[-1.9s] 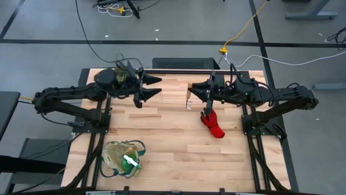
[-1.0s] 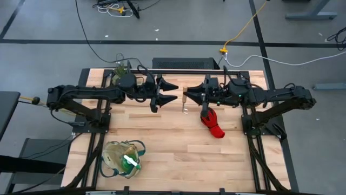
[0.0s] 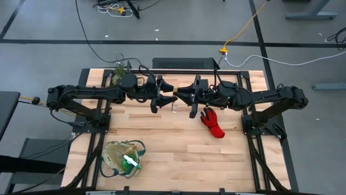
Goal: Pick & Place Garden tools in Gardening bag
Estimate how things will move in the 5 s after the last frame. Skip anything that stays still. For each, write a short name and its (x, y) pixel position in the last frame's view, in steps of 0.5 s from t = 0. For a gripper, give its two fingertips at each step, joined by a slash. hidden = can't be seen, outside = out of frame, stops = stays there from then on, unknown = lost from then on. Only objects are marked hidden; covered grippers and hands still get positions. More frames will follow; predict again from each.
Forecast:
hand rake with wooden handle: (175, 100) (175, 100) (175, 100) (175, 100) (174, 100) (174, 100) (173, 100) (166, 100) (155, 100) (144, 100) (136, 109)
robot's left gripper: (178, 89)/(177, 98) (178, 90)/(177, 99) (178, 91)/(177, 98) (178, 94)/(177, 99) (178, 95)/(177, 98) (178, 96)/(177, 99) (177, 96)/(177, 99) (172, 96)/(171, 99) (159, 95)/(158, 98) (148, 96)/(147, 99) (143, 101)/(142, 104)
robot's right gripper: (174, 92)/(174, 90) (174, 92)/(174, 90) (174, 92)/(174, 90) (174, 92)/(174, 90) (174, 92)/(174, 90) (174, 92)/(174, 90) (174, 95)/(175, 88) (186, 91)/(187, 84) (192, 90)/(193, 85) stops

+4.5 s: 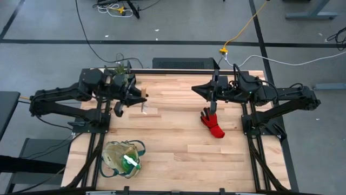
hand rake with wooden handle: (144, 100) (136, 109) (129, 118) (122, 127) (121, 135) (120, 144) (119, 150) (120, 154) (121, 155) (119, 154) (117, 154)
robot's left gripper: (148, 96)/(147, 99) (143, 101)/(142, 104) (134, 117)/(133, 120) (127, 125)/(125, 129) (120, 136)/(117, 139) (123, 142)/(121, 145) (124, 148)/(121, 151) (123, 154)/(121, 157) stops
robot's right gripper: (192, 88)/(192, 88) (192, 87)/(192, 87) (189, 88)/(189, 88) (189, 89)/(189, 89) (188, 91)/(188, 91) (188, 91)/(188, 91) (188, 93)/(188, 93) stops

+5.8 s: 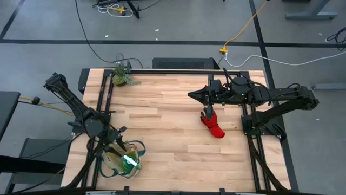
robot's left gripper: (126, 152)/(121, 157) (127, 149)/(124, 153) (130, 145)/(128, 148) (134, 139)/(134, 139) (139, 125)/(138, 125) (139, 109)/(139, 109) (138, 102)/(138, 102) (141, 97)/(141, 97) (148, 94)/(148, 95) stops
robot's right gripper: (188, 95)/(188, 95) (188, 95)/(188, 95) (188, 95)/(188, 95) (188, 96)/(188, 96) (188, 96)/(188, 96) (188, 96)/(188, 96) (197, 92)/(197, 92) (210, 85)/(210, 85) (213, 88)/(213, 88) (212, 92)/(212, 92) (210, 99)/(210, 98)

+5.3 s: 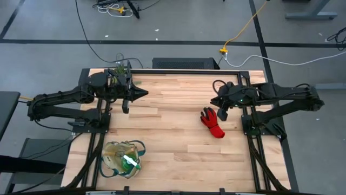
robot's right gripper: (210, 103)/(211, 101) (213, 105)/(216, 102) (208, 110)/(214, 104) (207, 112)/(214, 105) (209, 116)/(217, 110) (207, 113)/(215, 107) (203, 116)/(211, 110) (203, 116)/(209, 111) (203, 116)/(207, 113) (204, 116)/(206, 114) (205, 115)/(205, 115)

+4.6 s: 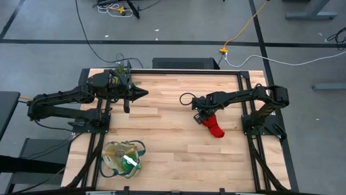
red and black glove: (212, 122) (212, 122) (209, 121) (198, 109) (191, 101) (183, 92) (176, 84) (176, 81) stops
robot's left gripper: (148, 92)/(148, 93) (148, 92)/(148, 93) (148, 92)/(148, 93) (148, 92)/(148, 93) (148, 92)/(148, 93) (148, 92)/(148, 93) (148, 90)/(148, 90) (148, 88)/(148, 88) (148, 83)/(148, 89) (158, 79)/(158, 91) (163, 75)/(164, 90)
robot's right gripper: (204, 115)/(206, 114) (205, 116)/(205, 115) (202, 114)/(202, 114) (192, 103)/(192, 103) (184, 94)/(184, 93) (178, 85)/(178, 85) (174, 75)/(174, 75) (174, 73)/(174, 73) stops

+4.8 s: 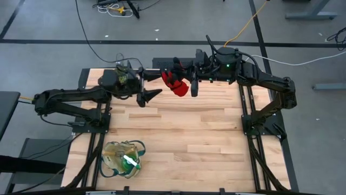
red and black glove: (175, 79) (174, 79) (169, 81) (165, 84) (165, 83) (165, 83) (165, 83) (165, 84) (165, 84) (163, 84) (156, 83)
robot's left gripper: (161, 76)/(162, 90) (165, 74)/(165, 89) (166, 74)/(166, 88) (166, 74)/(166, 88) (166, 76)/(166, 87) (166, 78)/(166, 86) (166, 80)/(166, 84) (166, 81)/(166, 83) (166, 81)/(166, 83) (164, 81)/(164, 82) (157, 80)/(157, 82)
robot's right gripper: (174, 71)/(174, 71) (174, 71)/(174, 71) (166, 74)/(166, 74) (163, 75)/(163, 74) (163, 75)/(163, 74) (163, 75)/(163, 74) (163, 75)/(163, 75) (163, 77)/(163, 77) (163, 77)/(163, 76) (165, 77)/(167, 72) (171, 77)/(173, 67)

